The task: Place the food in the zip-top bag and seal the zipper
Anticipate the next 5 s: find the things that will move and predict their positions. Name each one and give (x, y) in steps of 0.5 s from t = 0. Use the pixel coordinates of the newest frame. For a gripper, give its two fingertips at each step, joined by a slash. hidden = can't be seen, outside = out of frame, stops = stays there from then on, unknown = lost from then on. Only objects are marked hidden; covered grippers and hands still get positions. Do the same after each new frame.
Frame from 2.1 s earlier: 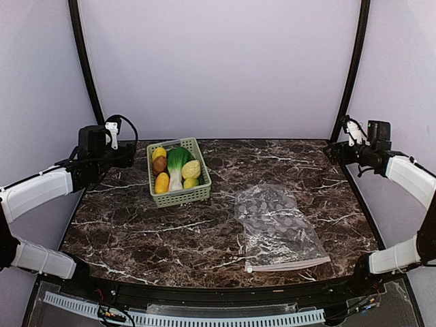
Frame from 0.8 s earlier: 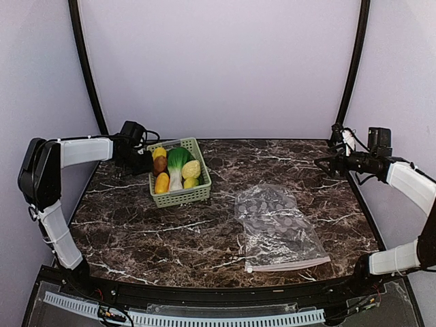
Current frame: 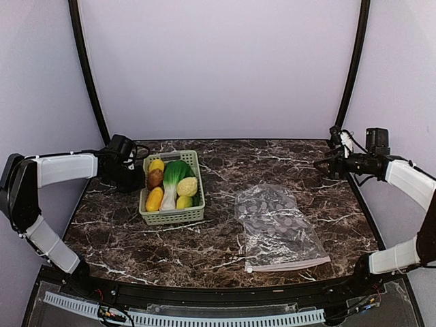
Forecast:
light green plastic basket: (172, 188) (174, 205) (182, 211) stops
clear zip-top bag: (277, 230) (277, 230) (277, 230) (277, 230) (273, 225) (260, 209) (260, 176) (276, 145) (280, 152) (276, 156) (272, 160)
pale yellow cabbage: (187, 187) (191, 207) (200, 214) stops
yellow-green round fruit: (185, 203) (187, 225) (195, 234) stops
green and white bok choy: (173, 184) (176, 202) (187, 208) stops
brown potato: (155, 179) (157, 194) (167, 199) (168, 199) (168, 199) (168, 199) (168, 199) (168, 199) (168, 199) hidden hidden
yellow lemon: (157, 167) (160, 180) (171, 185) (171, 185) (171, 185) (171, 185) (171, 185) (171, 185) (171, 185) hidden hidden
orange-yellow mango: (155, 200) (155, 218) (163, 224) stops
dark green cucumber: (195, 188) (200, 208) (208, 214) stops
robot's left gripper: (144, 187)/(145, 186) (144, 201)/(145, 201) (146, 209)/(160, 206) (132, 173)/(152, 170) (132, 176)/(152, 173) (135, 177)/(154, 173) (143, 171)/(161, 166) (175, 147)/(190, 144) (236, 160)/(251, 156) (248, 169)/(260, 162) (254, 173)/(264, 166)
robot's right gripper: (315, 164)/(325, 155) (299, 205)/(300, 190) (296, 251)/(293, 230) (302, 269)/(294, 239) (304, 272)/(295, 243) (288, 234)/(287, 214) (277, 194)/(277, 193) (327, 84)/(327, 84) (286, 156)/(286, 156) (276, 157)/(276, 157) (277, 157)/(277, 157)

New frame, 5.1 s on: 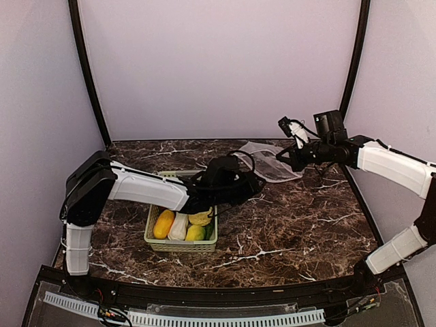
clear zip-top bag: (271, 161) (270, 163) (273, 166) (278, 169) (278, 167) (286, 167) (296, 168) (292, 167) (287, 169) stops
pale yellow cabbage: (200, 215) (200, 215) (200, 215) (200, 215) (200, 215) (200, 215) (200, 215) (200, 215) (200, 215) (201, 215) (213, 204)
robot's left gripper: (253, 189)/(264, 181) (255, 174)/(264, 166) (262, 171)/(262, 170) (264, 169)/(264, 169) (265, 169)/(265, 168) (256, 168)/(272, 167) (192, 165)/(216, 172) (187, 196)/(208, 211) (196, 202)/(208, 218) (200, 208)/(208, 221) (203, 208)/(211, 221)
robot's right gripper: (277, 157)/(277, 157) (277, 157)/(277, 157) (277, 160)/(283, 155) (274, 166)/(280, 158) (280, 169)/(281, 168) (306, 130)/(306, 130) (307, 161)/(307, 161) (295, 174)/(295, 174) (292, 176)/(292, 176) stops

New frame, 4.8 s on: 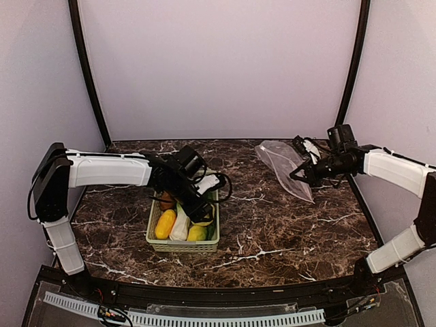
clear zip-top bag: (286, 168) (286, 168) (286, 168) (286, 168) (287, 166) (288, 163) (301, 159) (294, 156) (278, 156) (284, 142) (297, 126)
pale yellow cabbage: (202, 215) (226, 192) (250, 170) (273, 147) (278, 146) (270, 146) (275, 147) (278, 152) (276, 171) (275, 160) (291, 150)
robot's left gripper: (202, 205)/(212, 220) (200, 206)/(208, 219) (214, 150)/(225, 164) (268, 137)/(280, 150) (269, 138)/(285, 147) (263, 142)/(280, 149) (267, 142)/(288, 152) (266, 131)/(292, 146) (245, 140)/(268, 141) (249, 152)/(270, 152) (203, 159)/(230, 169)
robot's right gripper: (291, 175)/(291, 175) (291, 166)/(291, 166) (288, 159)/(288, 159) (285, 163)/(285, 163) (284, 157)/(284, 157) (285, 154)/(285, 154) (288, 149)/(288, 149) (290, 147)/(290, 147) (287, 150)/(287, 150) (292, 144)/(292, 144) (315, 120)/(315, 120)

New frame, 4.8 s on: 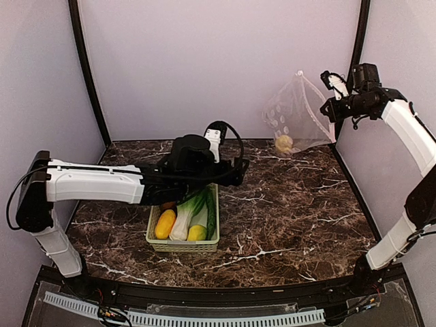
clear zip-top bag: (298, 117) (296, 146) (295, 161) (293, 168) (292, 170) (292, 170) (294, 168) stops
pale yellow cabbage: (284, 143) (306, 164) (312, 175) (307, 179) (305, 181) (305, 181) (304, 180) (303, 179) stops
yellow-green round fruit: (197, 234) (197, 234) (197, 234) (197, 234) (197, 234) (196, 234) (195, 233) (195, 233) (195, 233) (194, 228) (218, 190)
robot's left gripper: (222, 157)/(249, 163) (184, 171)/(212, 185) (165, 173)/(193, 186) (179, 182)/(196, 195) (195, 213)/(211, 226) (193, 225)/(208, 233) (195, 228)/(208, 234) (189, 223)/(206, 230) (186, 227)/(205, 234) (192, 225)/(206, 231) (201, 186)/(215, 192)
robot's right gripper: (320, 111)/(320, 111) (296, 154)/(296, 153) (295, 155)/(295, 155) (296, 171)/(296, 171) (297, 170)/(297, 170) (297, 171)/(297, 171) (299, 174)/(299, 173) (306, 168)/(306, 168) (307, 167)/(307, 167) (306, 169)/(306, 169) (306, 164)/(306, 164)

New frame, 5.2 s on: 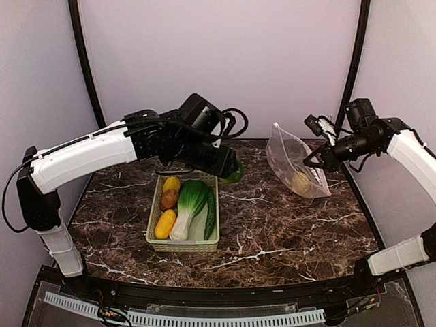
clear zip-top bag: (295, 163) (294, 165) (293, 162) (293, 161) (293, 161) (292, 161) (297, 150) (298, 149) (298, 149) (296, 151) (294, 153)
yellow-green round fruit: (231, 170) (280, 132) (288, 134) (286, 143) (284, 154) (294, 182) (293, 176) (291, 176) (290, 176) (288, 176) (286, 176)
robot's left gripper: (223, 163)/(238, 168) (272, 122)/(286, 124) (283, 132)/(297, 133) (275, 140)/(290, 140) (274, 149)/(288, 148) (278, 134)/(303, 134) (218, 141)/(246, 154) (178, 170)/(204, 179) (180, 185)/(204, 195) (183, 187)/(204, 194) (190, 190)/(202, 195)
robot's right gripper: (305, 162)/(305, 162) (299, 159)/(299, 159) (296, 155)/(296, 154) (297, 152)/(297, 152) (299, 148)/(299, 148) (300, 145)/(300, 145) (309, 133)/(309, 133) (311, 137)/(311, 137) (310, 140)/(310, 140) (309, 142)/(309, 142) (308, 144)/(308, 144)

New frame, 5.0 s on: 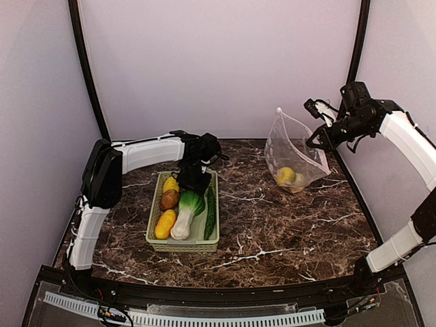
clear zip-top bag: (294, 153) (293, 155) (292, 157) (291, 159) (291, 163) (292, 170) (295, 174) (299, 172) (302, 161) (292, 164) (286, 166)
pale yellow cabbage: (295, 182) (295, 182) (294, 181) (294, 182) (291, 188) (284, 197) (287, 203) (307, 204) (310, 189) (303, 184) (300, 181)
yellow-green round fruit: (285, 176) (285, 178) (284, 179) (285, 181) (282, 185) (276, 190) (272, 194) hidden hidden hidden hidden
green and white bok choy: (189, 208) (189, 190) (191, 172) (227, 144) (264, 120) (284, 115) (295, 128) (291, 176) (298, 162) (290, 172) (281, 174)
brown potato: (169, 200) (174, 202) (179, 204) (187, 205) hidden hidden hidden hidden hidden hidden hidden
yellow lemon: (172, 186) (175, 187) (178, 189) (183, 191) hidden hidden hidden (183, 191) hidden hidden hidden
robot's left gripper: (190, 190)/(202, 195) (194, 189)/(196, 189) (200, 139)/(202, 140) (233, 116)/(235, 117) (281, 75)/(283, 76) (312, 91)/(315, 93) (301, 112)/(303, 114) (278, 123)/(302, 143) (256, 103)/(287, 122) (263, 155)/(283, 161) (258, 168)/(271, 168)
robot's right gripper: (308, 144)/(308, 144) (307, 144)/(307, 144) (304, 149)/(304, 149) (300, 150)/(300, 150) (299, 145)/(299, 145) (300, 145)/(300, 144) (301, 145)/(301, 145) (304, 143)/(304, 143) (316, 127)/(316, 127) (294, 141)/(294, 141) (285, 144)/(286, 144)

